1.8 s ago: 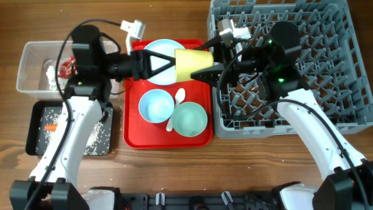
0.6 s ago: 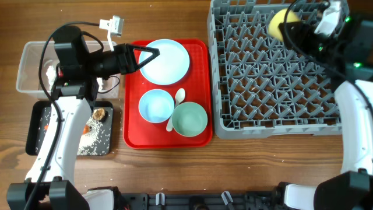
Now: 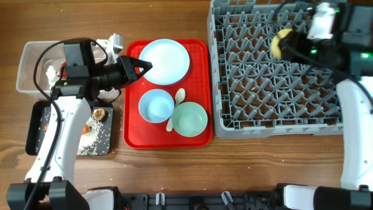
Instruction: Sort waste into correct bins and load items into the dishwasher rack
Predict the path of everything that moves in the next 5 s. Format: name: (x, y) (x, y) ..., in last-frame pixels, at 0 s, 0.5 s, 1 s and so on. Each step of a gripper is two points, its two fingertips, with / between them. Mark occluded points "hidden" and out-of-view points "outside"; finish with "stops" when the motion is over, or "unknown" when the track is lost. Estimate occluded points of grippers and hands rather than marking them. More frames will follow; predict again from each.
yellow cup: (284, 44) (261, 65) (260, 76) (253, 80) stops
robot's left gripper: (147, 67)/(150, 65) (147, 72)/(150, 70) (146, 75)/(150, 73) (145, 76)/(148, 74) (145, 76)/(148, 74) (144, 77)/(148, 74) (143, 77)/(148, 73) (144, 77)/(147, 75) (137, 95)/(140, 92) (135, 110)/(143, 106) (141, 115)/(142, 114)
robot's right gripper: (276, 45)/(296, 48) (254, 64)/(274, 64) (252, 74)/(271, 74) (246, 79)/(264, 79) (244, 81)/(262, 82) (243, 83)/(260, 83) (240, 84)/(263, 84) (238, 67)/(267, 67) (223, 73)/(248, 71) (203, 81)/(228, 74) (203, 81)/(228, 75)

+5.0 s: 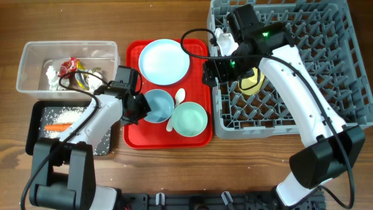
light blue bowl: (156, 106) (159, 100) (163, 97) (167, 98) (169, 98) (170, 95) hidden hidden hidden hidden (261, 13)
robot's left gripper: (141, 115)/(142, 114) (137, 106)/(137, 106) (151, 104)/(151, 104) (151, 104)/(151, 104) (152, 105)/(152, 105) (152, 104)/(156, 102) (127, 99)/(152, 86) stops
robot's right gripper: (203, 81)/(228, 75) (203, 80)/(225, 74) (180, 90)/(200, 81) (176, 91)/(191, 83) (181, 90)/(187, 87) (183, 88)/(183, 88) (191, 71)/(191, 71) (242, 3)/(242, 3) outside (267, 4)/(267, 4) outside

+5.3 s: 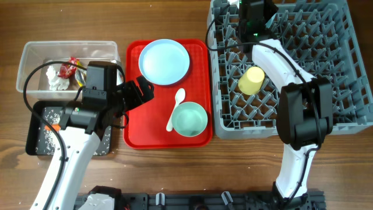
light blue bowl: (261, 13) (260, 13) (259, 14) (257, 14) (255, 15) (251, 20) (242, 31) stops
robot's right gripper: (268, 2)/(268, 2) (267, 2)/(267, 1) outside outside outside (250, 12)/(256, 4) (234, 21)/(247, 1) (231, 34)/(254, 15) (186, 49)/(203, 44) (183, 73)/(200, 67) (184, 103)/(197, 91)

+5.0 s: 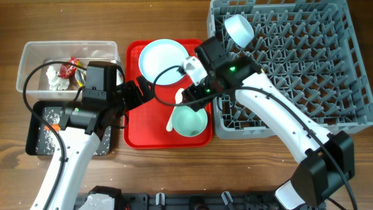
green bowl: (189, 119) (189, 119) (189, 119) (189, 119) (189, 121) (180, 110) (279, 8) (291, 16) (283, 21) (280, 27) (298, 22)
robot's left gripper: (126, 99)/(151, 86) (126, 99)/(151, 86) (118, 99)/(143, 86) (89, 108)/(113, 88) stops
robot's right gripper: (184, 103)/(197, 91) (185, 108)/(196, 94) (186, 111)/(197, 96) (188, 112)/(197, 99) (192, 110)/(194, 107) (190, 94)/(190, 94) (317, 1)/(318, 1) (309, 15)/(309, 15) (292, 22)/(298, 20) (281, 18)/(299, 11) (276, 24)/(285, 20)

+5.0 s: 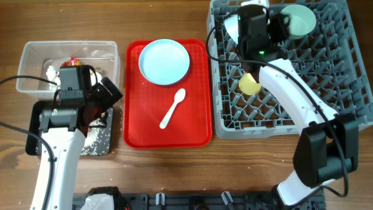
green bowl: (298, 22) (295, 22) (294, 22) (295, 22) (296, 22) (298, 24) (295, 29) (298, 27) (300, 25) (301, 23) (295, 22)
robot's right gripper: (276, 24)/(285, 20) (299, 21)/(299, 21) (279, 38)/(279, 38) (289, 18)/(289, 18) (313, 20)/(334, 26) (306, 32)/(314, 34) (321, 20)/(321, 20) (309, 25)/(325, 30) (311, 35)/(312, 35) (328, 16)/(329, 16) outside

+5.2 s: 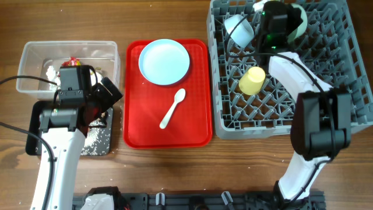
green bowl: (293, 22) (289, 26) (284, 30) (280, 26) (279, 17) (277, 17) (275, 17) hidden (302, 27) (288, 33) (278, 37)
robot's right gripper: (298, 11)/(299, 11) (294, 17)/(294, 17) (274, 26)/(291, 9) (271, 26)/(290, 9) (257, 44)/(279, 32) outside/(317, 1) (287, 24)/(287, 24) (325, 7)/(325, 7) (312, 20)/(312, 20) (289, 25)/(289, 25) (257, 42)/(270, 29)

